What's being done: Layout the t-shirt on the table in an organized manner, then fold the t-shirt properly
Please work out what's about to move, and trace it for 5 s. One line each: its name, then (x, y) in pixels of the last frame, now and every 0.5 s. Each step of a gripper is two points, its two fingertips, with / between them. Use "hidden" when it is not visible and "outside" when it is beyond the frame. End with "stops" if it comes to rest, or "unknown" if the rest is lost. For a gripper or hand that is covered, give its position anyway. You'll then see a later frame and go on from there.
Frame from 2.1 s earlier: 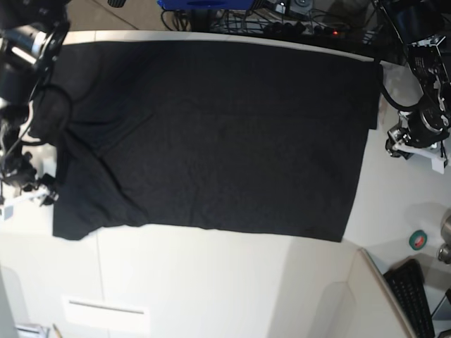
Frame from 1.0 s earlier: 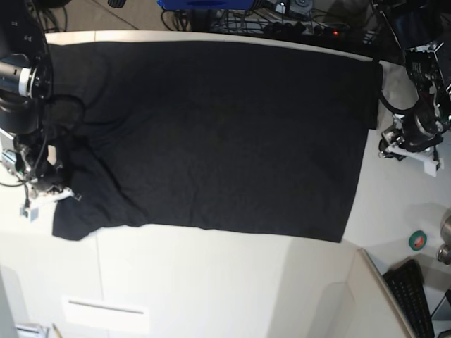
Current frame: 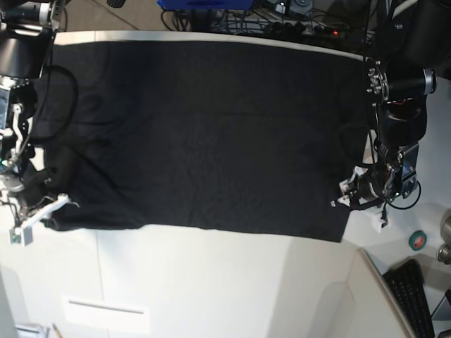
black t-shirt: (206, 137) (205, 135) (199, 128) (197, 125) (197, 125) (197, 125) (199, 126) (199, 142) (198, 133) (197, 124) (198, 113)
robot's left gripper: (353, 190)/(340, 196) (350, 192)/(349, 192) (367, 149)/(366, 149) (393, 146)/(368, 153) (381, 167)/(358, 174) (370, 173)/(350, 179) (356, 196)/(355, 197) (345, 250)/(344, 251) (343, 222)/(342, 223) (360, 197)/(359, 197) (360, 175)/(359, 175)
robot's right gripper: (53, 229)/(53, 229) (53, 229)/(52, 228) (52, 228)/(52, 228) (54, 228)/(53, 228) (54, 228)/(54, 228) (54, 228)/(54, 228) (52, 231)/(52, 231) (38, 259)/(37, 259) (53, 228)/(53, 227) (38, 204)/(37, 204) (20, 174)/(20, 174)

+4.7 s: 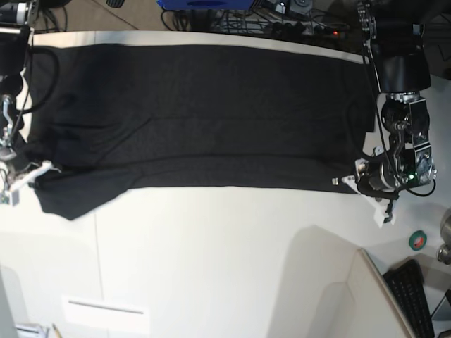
black t-shirt: (196, 120) (199, 108) (199, 106) (199, 103) (200, 101) (200, 101) (200, 101) (196, 116) (181, 151) stops
robot's left gripper: (353, 183)/(352, 183) (369, 156)/(368, 156) (381, 133)/(380, 133) (379, 124)/(378, 124) (381, 116)/(380, 116) (391, 116)/(373, 117) (379, 124)/(379, 124) (352, 112)/(352, 112) (329, 167)/(328, 167) (383, 172)/(351, 179) (357, 160)/(329, 169)
robot's right gripper: (36, 191)/(36, 191) (19, 153)/(19, 153) (30, 122)/(29, 122) (36, 102)/(35, 102) (41, 89)/(40, 89) (46, 86)/(46, 86) (37, 101)/(24, 98) (54, 110)/(54, 110) (31, 157)/(30, 156) (25, 180)/(25, 179) (28, 177)/(28, 176)

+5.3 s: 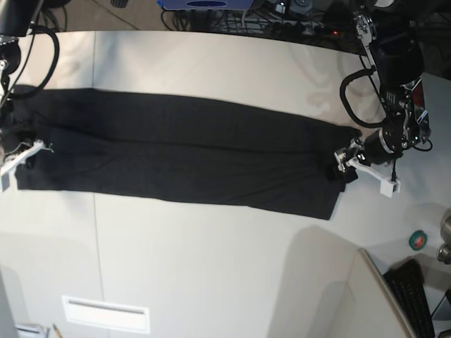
black t-shirt: (181, 151) (181, 150) (193, 148) (205, 146) (206, 145) (199, 145) (196, 145) stops
robot's left gripper: (354, 165)/(329, 177) (333, 163)/(331, 164) (393, 167)/(391, 168) (334, 149)/(332, 148) (255, 166)/(253, 166) (239, 165)/(237, 165) (224, 161)/(222, 161) (222, 165)/(219, 165) (198, 161)/(167, 153) (225, 153)/(225, 153) (237, 161)/(237, 161)

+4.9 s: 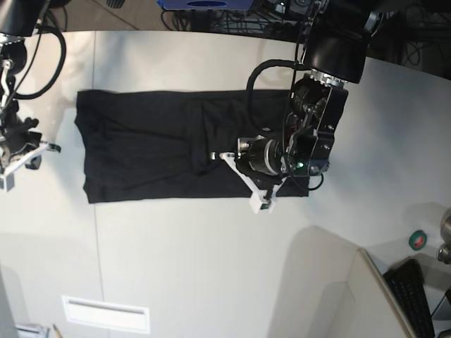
robot's left gripper: (231, 161)/(231, 161) (232, 169)/(232, 169) (192, 203)/(192, 203) (357, 157)/(357, 157) outside (448, 107)/(448, 107) (442, 99)/(442, 99) (442, 100)/(442, 100) (415, 122)/(415, 122) (361, 139)/(361, 139) (328, 147)/(328, 147)
robot's right gripper: (35, 171)/(34, 171) (34, 171)/(34, 171) (35, 170)/(34, 170) (163, 134)/(146, 139) (209, 130)/(191, 135) (207, 122)/(190, 126) (201, 121)/(200, 121) (200, 118)/(198, 119) (111, 175)/(87, 171) (80, 166)/(63, 158) (110, 162)/(92, 157)

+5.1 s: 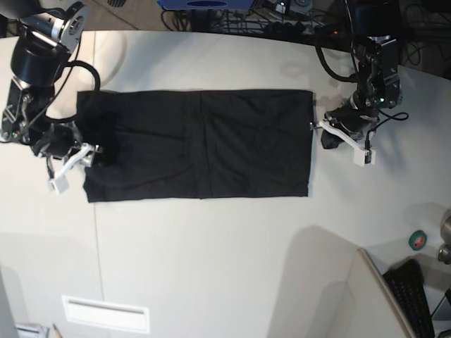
black t-shirt: (195, 145) (191, 146) (187, 148) (185, 149) (186, 150) (202, 149) (210, 149) stops
robot's left gripper: (324, 148)/(324, 148) (306, 159)/(306, 159) (291, 165)/(291, 165) (241, 170)/(241, 170) (239, 173)/(239, 173) (256, 158)/(256, 158) (256, 156)/(256, 156) (260, 153)/(260, 153) (328, 134)/(328, 134) (393, 112)/(393, 112) (414, 102)/(414, 102)
robot's right gripper: (111, 161)/(93, 156) (115, 156)/(101, 153) (107, 156)/(105, 156) (83, 168)/(81, 168) (144, 175)/(142, 175) (199, 178)/(196, 178) (212, 178)/(210, 178) (227, 175)/(224, 175) (227, 171)/(222, 170) (259, 159)/(234, 160) (180, 170)/(179, 170)

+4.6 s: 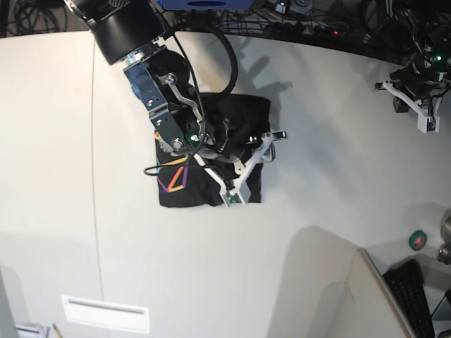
robot's left gripper: (397, 111)/(397, 111) (413, 101)/(413, 101) (413, 101)/(413, 101) (414, 101)/(414, 101) (414, 100)/(414, 100) (414, 100)/(414, 100) (414, 100)/(414, 100) (413, 102)/(413, 102) (388, 123)/(388, 123) (294, 164)/(255, 155) (264, 157)/(246, 156)
robot's right gripper: (268, 162)/(245, 164) (177, 164)/(176, 164) (242, 127)/(241, 127) (216, 142)/(215, 142) (238, 144)/(237, 145) (204, 182)/(203, 182) (226, 209)/(225, 209) (250, 112)/(249, 112) (262, 129)/(261, 130) (141, 165)/(140, 165) (107, 158)/(107, 158)

